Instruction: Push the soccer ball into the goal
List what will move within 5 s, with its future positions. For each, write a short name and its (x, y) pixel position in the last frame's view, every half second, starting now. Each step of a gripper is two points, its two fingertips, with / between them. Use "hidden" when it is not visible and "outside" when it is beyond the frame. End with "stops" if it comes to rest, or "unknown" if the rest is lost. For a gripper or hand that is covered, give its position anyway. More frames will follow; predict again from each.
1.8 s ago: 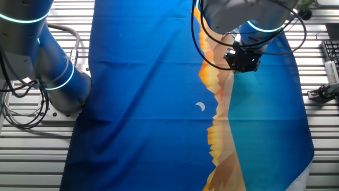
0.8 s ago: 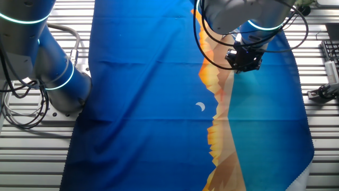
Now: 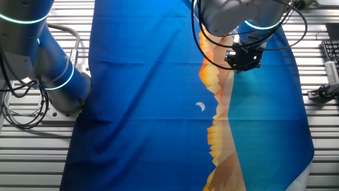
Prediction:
gripper: (238, 72)/(238, 72) (238, 72)/(238, 72) (238, 72)/(238, 72) (241, 67)/(241, 67) (241, 67)/(241, 67) (241, 67)/(241, 67) (242, 67)/(242, 67) (243, 62)/(243, 62) (242, 64)/(242, 64) (239, 67)/(239, 67) (238, 66)/(238, 66)

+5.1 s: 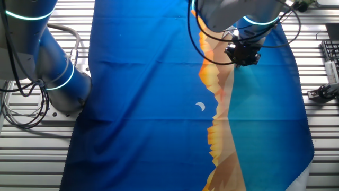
gripper: (237, 66)/(237, 66) (235, 65)/(235, 65) (234, 64)/(234, 64) (234, 63)/(234, 63) (234, 63)/(234, 63) (235, 61)/(235, 61) (237, 56)/(237, 56) (234, 59)/(234, 59) stops

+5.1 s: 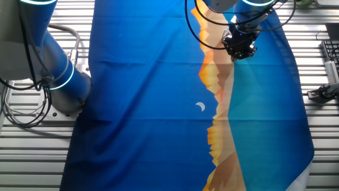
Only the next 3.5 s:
gripper: (234, 61)/(234, 61) (233, 61)/(233, 61) (227, 64)/(227, 64) (214, 70)/(214, 70) (206, 68)/(206, 68) stops

